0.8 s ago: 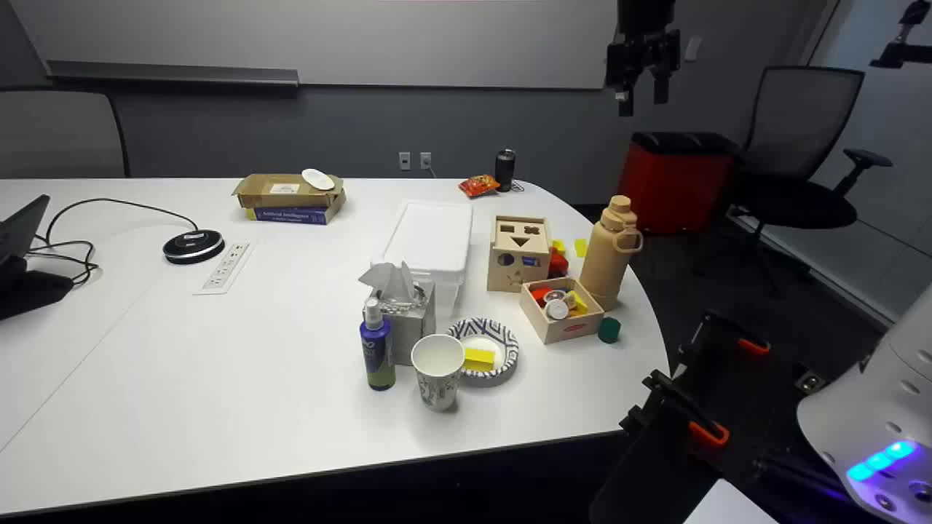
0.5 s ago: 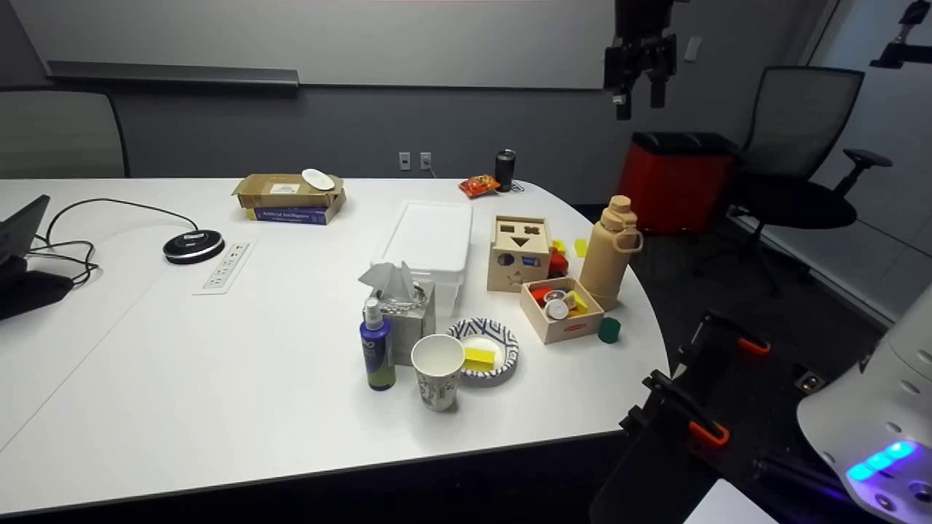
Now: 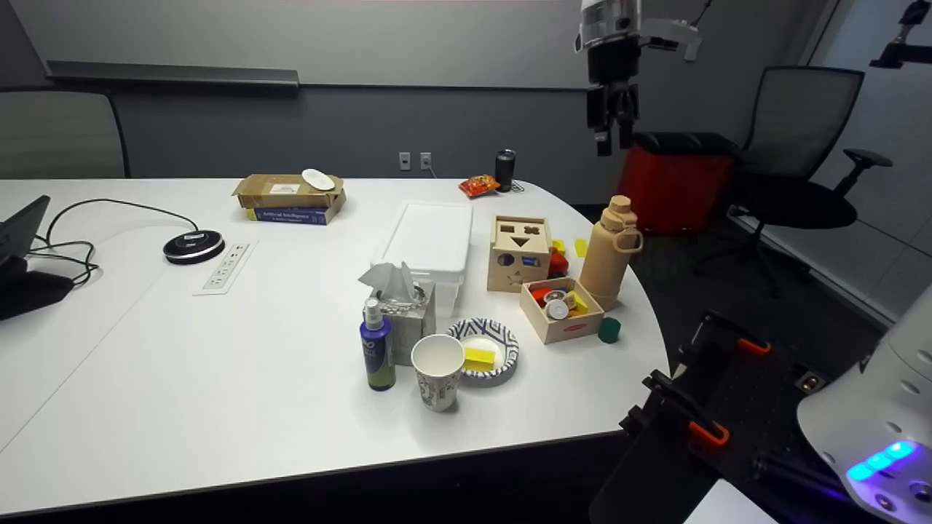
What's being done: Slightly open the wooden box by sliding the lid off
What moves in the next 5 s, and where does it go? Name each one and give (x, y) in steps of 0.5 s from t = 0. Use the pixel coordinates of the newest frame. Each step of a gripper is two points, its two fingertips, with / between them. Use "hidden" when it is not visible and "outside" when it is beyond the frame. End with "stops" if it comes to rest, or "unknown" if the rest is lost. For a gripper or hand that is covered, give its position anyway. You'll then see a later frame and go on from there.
wooden lid with shape cutouts: (520, 237) (520, 237) (520, 237) (520, 237) (520, 237) (520, 237) (520, 237) (519, 240) (518, 246) (517, 251) (515, 255)
gripper: (624, 148)/(605, 155) (582, 179)/(569, 189) (545, 208)/(535, 221) (529, 220)/(519, 234) (526, 241)/(517, 256) (528, 244)/(519, 259) (528, 245)/(520, 259) (528, 246)/(520, 261) (527, 252)/(521, 267) (527, 260)/(521, 274) (524, 265)/(520, 279)

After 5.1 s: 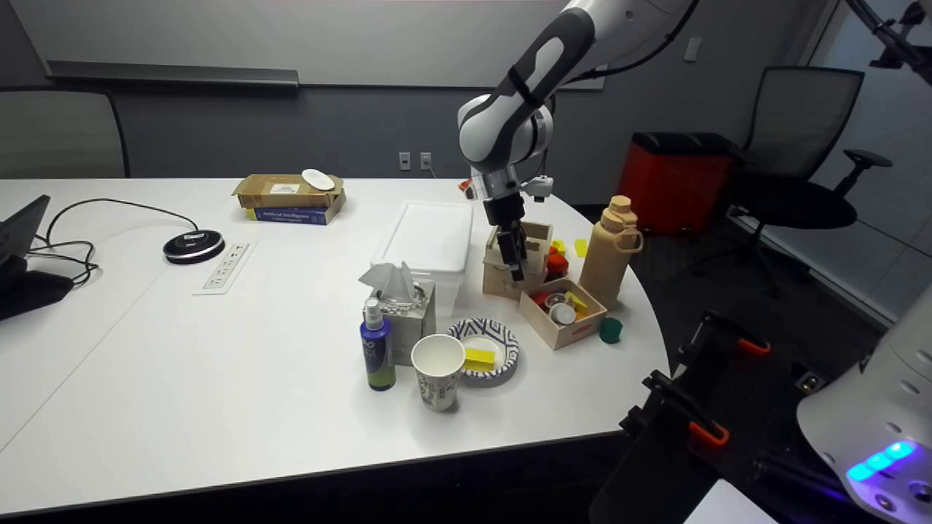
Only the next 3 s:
gripper: (524, 266)/(520, 280) (522, 273)/(520, 286) (524, 278)/(524, 292) (526, 284)/(528, 295) (529, 280)/(530, 289) (547, 228)/(544, 236) (566, 191)/(555, 200)

